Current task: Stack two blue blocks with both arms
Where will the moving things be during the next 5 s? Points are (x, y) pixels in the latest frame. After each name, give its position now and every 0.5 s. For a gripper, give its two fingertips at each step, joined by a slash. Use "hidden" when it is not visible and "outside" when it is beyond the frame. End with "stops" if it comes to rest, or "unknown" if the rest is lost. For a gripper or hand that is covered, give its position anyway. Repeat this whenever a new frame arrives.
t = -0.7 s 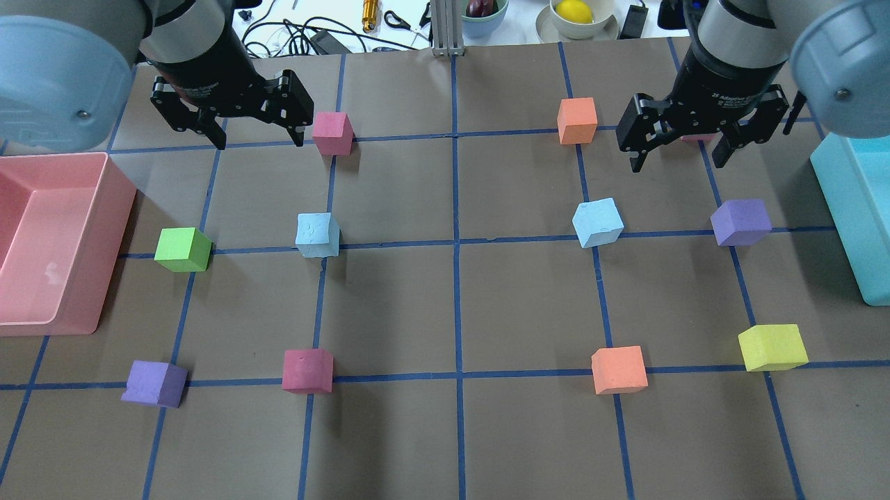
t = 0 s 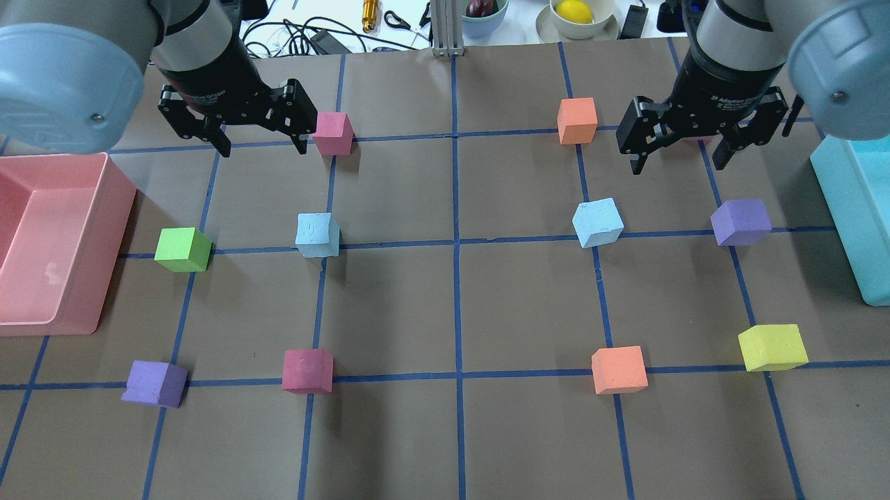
light blue block: (317, 235) (317, 235) (317, 235) (317, 235) (317, 235) (317, 235) (317, 235) (317, 230) (317, 221) (314, 213) (311, 207)
light blue block: (598, 222) (598, 222) (598, 222) (598, 222) (598, 222) (598, 222) (598, 222) (579, 208) (546, 185) (481, 183) (463, 187)
robot's left gripper: (234, 152)/(303, 149) (245, 172)/(310, 169) (275, 213)/(331, 210) (287, 233)/(339, 232) (297, 241)/(345, 240) (302, 242)/(349, 243) (302, 236)/(349, 236) (310, 240)/(341, 239) (308, 227)/(336, 225) (305, 217)/(334, 215) (301, 208)/(331, 206)
robot's right gripper: (637, 168)/(712, 164) (637, 177)/(712, 173) (641, 178)/(717, 174) (623, 182)/(690, 179) (597, 183)/(652, 178) (585, 207)/(634, 200) (579, 218)/(628, 211) (582, 219)/(611, 216) (539, 182)/(569, 181) (465, 179)/(492, 181) (448, 185)/(474, 187)

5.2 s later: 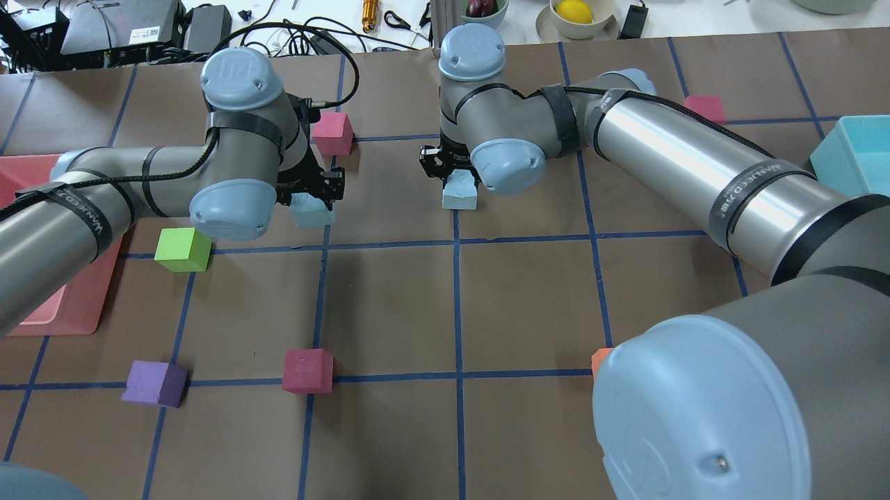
light blue block: (310, 206) (314, 199) (318, 193) (360, 196) (410, 182) (429, 180) (442, 181) (455, 182) stops
robot's left gripper: (301, 204)/(332, 201) (303, 199)/(334, 196) (308, 194)/(338, 189) (342, 198)/(372, 191) (393, 189)/(424, 185) (423, 177)/(453, 175) (438, 188)/(468, 187) (441, 190)/(470, 188) (435, 187)/(477, 185) (408, 158)/(460, 154) (338, 144)/(397, 140)
robot's right gripper: (447, 189)/(473, 190) (440, 195)/(476, 197) (442, 174)/(491, 176) (496, 142)/(552, 148) (567, 133)/(632, 138) (598, 152)/(669, 154) (604, 171)/(676, 170) (604, 173)/(676, 170) (607, 173)/(679, 170) stops

